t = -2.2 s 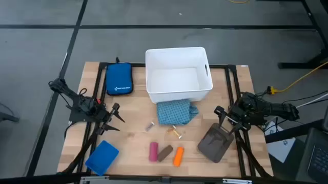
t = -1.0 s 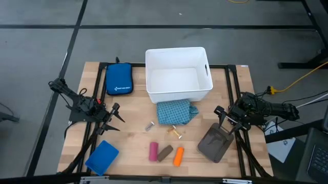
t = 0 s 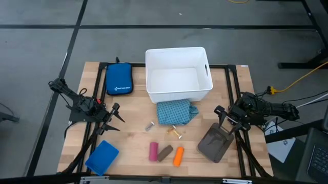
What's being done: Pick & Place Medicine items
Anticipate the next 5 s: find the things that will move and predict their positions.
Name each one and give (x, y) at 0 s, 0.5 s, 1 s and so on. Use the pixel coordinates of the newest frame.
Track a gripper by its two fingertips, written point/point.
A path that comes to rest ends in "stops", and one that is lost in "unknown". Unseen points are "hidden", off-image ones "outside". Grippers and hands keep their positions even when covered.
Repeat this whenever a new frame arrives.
robot's left gripper: (126, 123)/(121, 131) (126, 123)/(122, 131) (126, 123)/(122, 131) (126, 120)/(122, 128) (127, 115)/(124, 123) (127, 110)/(125, 118) (127, 109)/(126, 117) (128, 110)/(126, 117) (132, 115)/(130, 123) (145, 122)/(144, 130) (141, 137)/(138, 145)
robot's right gripper: (228, 135)/(219, 128) (228, 135)/(220, 128) (230, 134)/(224, 127) (231, 134)/(223, 126) (211, 108)/(210, 98) (210, 104)/(210, 94) stops

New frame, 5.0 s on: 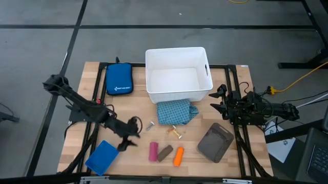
blue plastic basket: (102, 157) (102, 157) (105, 154) (108, 151) (110, 149) (111, 147) stops
robot's left gripper: (141, 137)/(138, 145) (122, 158)/(121, 158) (109, 154)/(109, 154) (117, 145)/(117, 145) (122, 140)/(123, 141) (129, 145)/(128, 148) (141, 119)/(144, 125) (149, 118)/(153, 125) (153, 117)/(158, 124) (151, 118)/(155, 125) (152, 120)/(156, 126)

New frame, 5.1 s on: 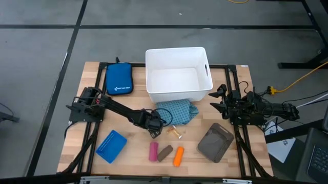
robot's left gripper: (152, 120)/(156, 125) (153, 122)/(154, 125) (150, 123)/(151, 126) (128, 137)/(129, 141) (120, 143)/(121, 147) (116, 139)/(119, 146) (131, 127)/(134, 134) (159, 124)/(159, 132) (169, 126)/(166, 133) (182, 133)/(179, 138) (185, 134)/(181, 139)

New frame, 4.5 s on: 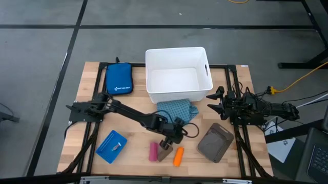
robot's left gripper: (182, 133)/(179, 138) (185, 134)/(181, 139) (184, 134)/(180, 139) (181, 133)/(178, 138) (180, 134)/(178, 137) (174, 133)/(172, 136) (153, 142)/(151, 146) (137, 148)/(137, 152) (123, 147)/(124, 151) (119, 138)/(121, 141) (117, 135)/(121, 139)

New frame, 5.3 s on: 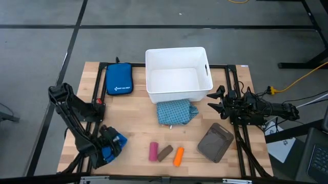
small amber vial: (171, 126) (171, 126) (171, 126) hidden hidden hidden hidden hidden (145, 139) hidden hidden
robot's left gripper: (122, 134)/(125, 140) (145, 128)/(147, 135) (164, 124)/(164, 131) (172, 124)/(170, 130) (173, 121)/(172, 127) (173, 123)/(172, 129) (171, 127)/(171, 131) (166, 133)/(166, 137) (137, 132)/(139, 136) (120, 140)/(123, 143) (116, 140)/(120, 142)

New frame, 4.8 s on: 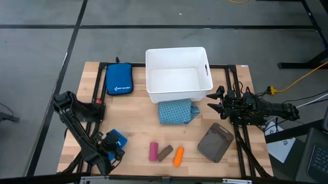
robot's left gripper: (117, 140)/(119, 143) (115, 139)/(120, 143) (126, 133)/(130, 139) (149, 134)/(151, 143) (153, 137)/(153, 144) (153, 143)/(154, 150) (155, 146)/(153, 152) (155, 137)/(155, 144) (154, 131)/(155, 137) (151, 124)/(152, 130) (139, 123)/(140, 129)
robot's right gripper: (208, 104)/(206, 96) (208, 104)/(206, 96) (208, 104)/(206, 96) (208, 104)/(206, 96) (208, 104)/(206, 96) (207, 104)/(206, 96) (207, 104)/(206, 96) (211, 108)/(207, 101) (212, 108)/(208, 100) (184, 110)/(184, 101) (172, 123)/(168, 113)

